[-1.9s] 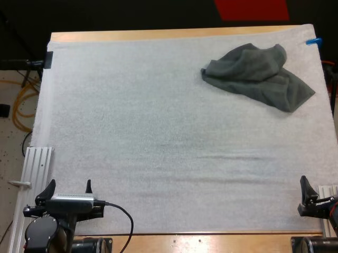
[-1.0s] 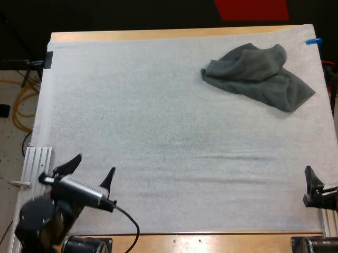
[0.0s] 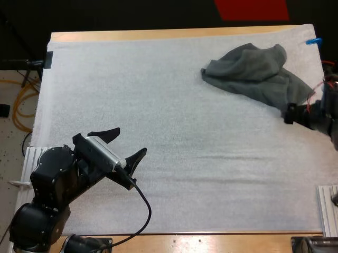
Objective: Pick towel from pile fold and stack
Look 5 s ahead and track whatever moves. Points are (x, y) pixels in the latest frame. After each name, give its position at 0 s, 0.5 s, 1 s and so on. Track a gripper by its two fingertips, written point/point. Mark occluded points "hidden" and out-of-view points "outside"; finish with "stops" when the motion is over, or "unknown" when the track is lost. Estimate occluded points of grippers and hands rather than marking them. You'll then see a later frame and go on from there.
dark gray towel: (262, 85) (262, 85) (262, 85) (260, 76) (297, 109) (224, 131) (217, 134) (210, 137) (203, 140) (212, 124) (211, 124)
dark gray towel: (249, 64) (249, 64) (249, 64) (255, 65) (263, 80) stops
robot's left gripper: (121, 133)/(145, 149) (122, 134)/(145, 149) (122, 134)/(145, 149) (122, 134)/(145, 149) (122, 129)/(145, 145) (122, 129)/(145, 145) (122, 129)/(145, 145) (122, 144)/(145, 157) (120, 158)/(143, 170) stops
robot's right gripper: (287, 111)/(319, 105) (279, 102)/(308, 97) (294, 104)/(295, 104) (315, 59)/(315, 59) (294, 74)/(295, 74) (193, 122)/(193, 122) (161, 142)/(178, 125) (182, 164)/(198, 147) (186, 165)/(194, 156) (191, 108)/(191, 108) (208, 82)/(208, 82)

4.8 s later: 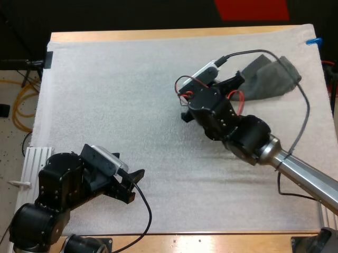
dark gray towel: (218, 115) (200, 136) (218, 136) (244, 129) (226, 133) (196, 140) (172, 147) (156, 155) stops
robot's left gripper: (120, 158)/(143, 170) (120, 158)/(143, 170) (120, 158)/(143, 170) (122, 159)/(144, 171) (126, 157)/(147, 173) (124, 160)/(144, 177) (124, 160)/(144, 177) (123, 163)/(144, 180) (118, 164)/(140, 179) stops
robot's right gripper: (207, 75)/(207, 75) (174, 131)/(174, 130) (173, 115)/(174, 115) (247, 91)/(247, 91) (226, 103)/(226, 103) (157, 124)/(157, 124) (136, 131)/(143, 120) (158, 132)/(173, 111) (197, 149)/(213, 138) (187, 157)/(204, 153) (196, 146)/(197, 145)

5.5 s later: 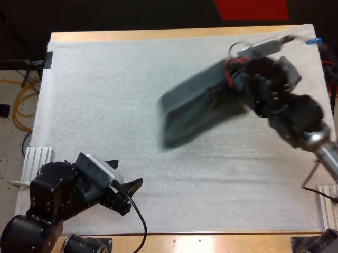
dark gray towel: (202, 103) (235, 118) (214, 145) (205, 152) (205, 153) (205, 154) (204, 153) (203, 151) (209, 130) (199, 131) (178, 154)
robot's right gripper: (233, 60)/(233, 60) (217, 90)/(217, 90) (160, 164)/(161, 164) (143, 184)/(155, 168) (178, 159)/(187, 137) (206, 128)/(220, 111) (206, 144)/(219, 130) (212, 140)/(212, 139) (230, 63)/(231, 62) (177, 143)/(180, 137) (169, 155)/(183, 128)

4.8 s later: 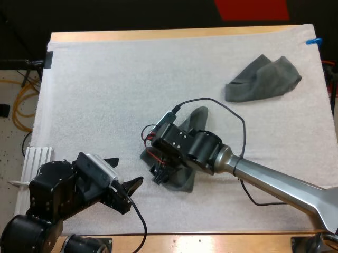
dark gray towel: (178, 154) (178, 154) (178, 154) (189, 155) (200, 155) (207, 156) (208, 158) (208, 159) (209, 161) (204, 145) (203, 160)
robot's left gripper: (119, 163)/(141, 178) (119, 163)/(141, 178) (119, 163)/(141, 178) (119, 163)/(141, 178) (120, 163)/(141, 179) (157, 164)/(174, 184) (172, 167)/(190, 176) (172, 172)/(188, 179) (186, 180)/(186, 181) (169, 136)/(169, 137) (156, 151)/(157, 151)
robot's right gripper: (161, 165)/(173, 138) (182, 139)/(201, 121) (189, 149)/(200, 140) (196, 146)/(197, 145) (237, 162)/(238, 162) (255, 186)/(255, 186) (253, 184)/(254, 184) (253, 183)/(253, 183) (251, 181)/(252, 181) (243, 130)/(244, 130) (250, 141)/(250, 141)

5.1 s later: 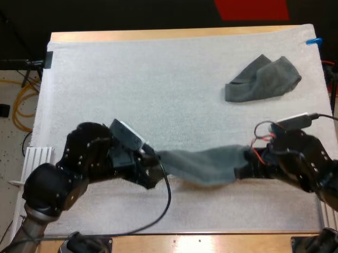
dark gray towel: (203, 165) (201, 186) (198, 166) (198, 162) (198, 159) (198, 156) stops
robot's left gripper: (158, 157)/(158, 158) (156, 169)/(157, 170) (163, 130)/(164, 130) (159, 125)/(160, 125) (160, 120)/(161, 120) (157, 107)/(169, 108) (152, 88)/(165, 91) (128, 115)/(143, 120) (116, 172)/(131, 176) (127, 192)/(140, 192) (131, 187)/(143, 189)
robot's right gripper: (248, 149)/(248, 148) (251, 162)/(252, 162) (238, 127)/(239, 127) (235, 124)/(235, 124) (232, 119)/(233, 119) (235, 97)/(250, 99) (244, 97)/(260, 93) (263, 130)/(282, 124) (270, 169)/(289, 164) (262, 186)/(280, 183) (250, 186)/(265, 186)

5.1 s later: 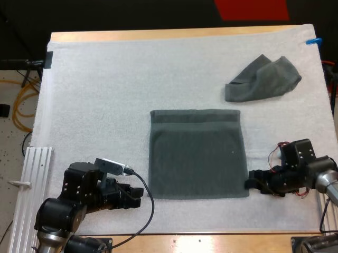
dark gray towel: (198, 154) (198, 154) (198, 154) (198, 154) (198, 154) (198, 154) (198, 155) (198, 158) (197, 155) (195, 144) (195, 142)
robot's left gripper: (131, 187)/(143, 189) (133, 175)/(145, 178) (130, 178)/(150, 181) (137, 182)/(155, 182) (147, 183)/(164, 180) (155, 188)/(170, 182) (160, 189)/(170, 184) (163, 186)/(164, 186) (160, 183)/(160, 183) (161, 146)/(161, 146) (159, 139)/(160, 139)
robot's right gripper: (248, 186)/(263, 186) (236, 191)/(249, 189) (231, 193)/(244, 190) (241, 191)/(241, 191) (241, 191)/(241, 191) (240, 193)/(241, 193) (240, 193)/(241, 193) (240, 188)/(240, 188) (239, 181)/(239, 181) (235, 149)/(236, 149) (236, 147)/(238, 148)

